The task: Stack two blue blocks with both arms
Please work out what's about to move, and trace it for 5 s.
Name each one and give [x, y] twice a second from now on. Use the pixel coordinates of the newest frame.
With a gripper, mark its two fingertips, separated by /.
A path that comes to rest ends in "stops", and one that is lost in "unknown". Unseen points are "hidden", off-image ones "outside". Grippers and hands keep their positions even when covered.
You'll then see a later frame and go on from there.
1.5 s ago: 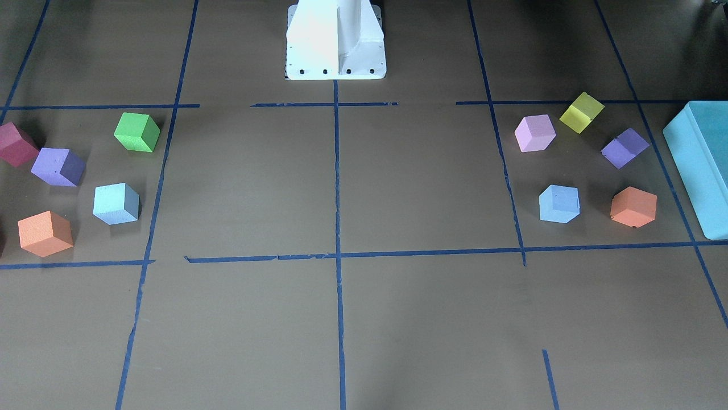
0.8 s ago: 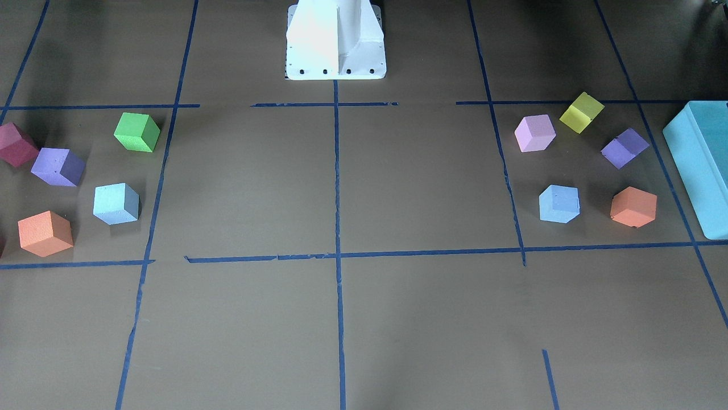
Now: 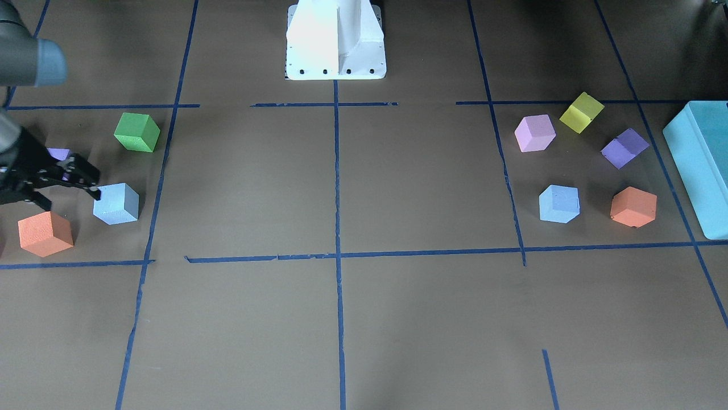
light blue block: [116, 204] [116, 204] [116, 204] [130, 205] [157, 208] [185, 210] [243, 213] [321, 213] [342, 207] stops
robot's right gripper: [98, 198]/[52, 208] [123, 197]/[79, 205] [130, 195]/[86, 202] [135, 196]/[93, 203] [136, 199]/[101, 205] [161, 204]/[135, 209] [266, 212]/[240, 214] [340, 211]/[315, 211] [353, 206]/[329, 205] [364, 202]/[324, 202] [336, 205]/[291, 208]

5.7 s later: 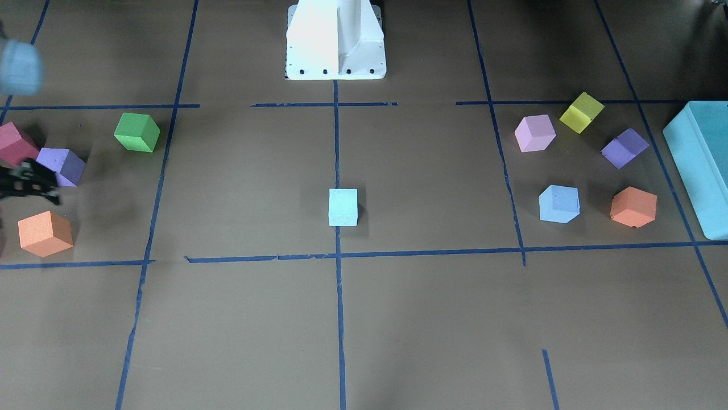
light blue block: [559, 204] [559, 204] [559, 204] [559, 204] [559, 204] [559, 204] [559, 204] [557, 204] [554, 204] [485, 203] [409, 203]
robot's left gripper: outside outside outside/[697, 138] [642, 171]/[600, 162] [614, 196]/[573, 187] [595, 196]/[556, 188] [585, 203]/[547, 195] [577, 206]/[539, 201] [564, 204]/[537, 200] [532, 201]/[510, 198] [433, 195]/[409, 194]
robot's right gripper: [62, 203]/[8, 224] outside outside stops

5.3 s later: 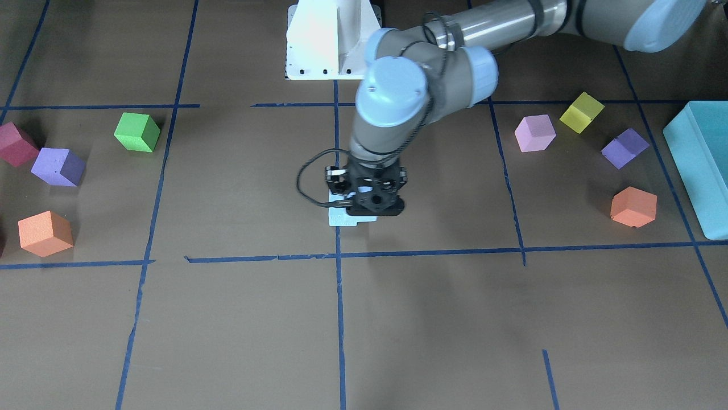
light blue block: [362, 203] [354, 199] [346, 196] stops
robot's left gripper: [371, 200]/[346, 200] [349, 195]/[325, 194] [354, 195]/[330, 194] [358, 193]/[326, 193] [360, 190]/[317, 189] [398, 185]/[353, 183] [532, 183]/[487, 174] [703, 163]/[656, 152] outside outside outside

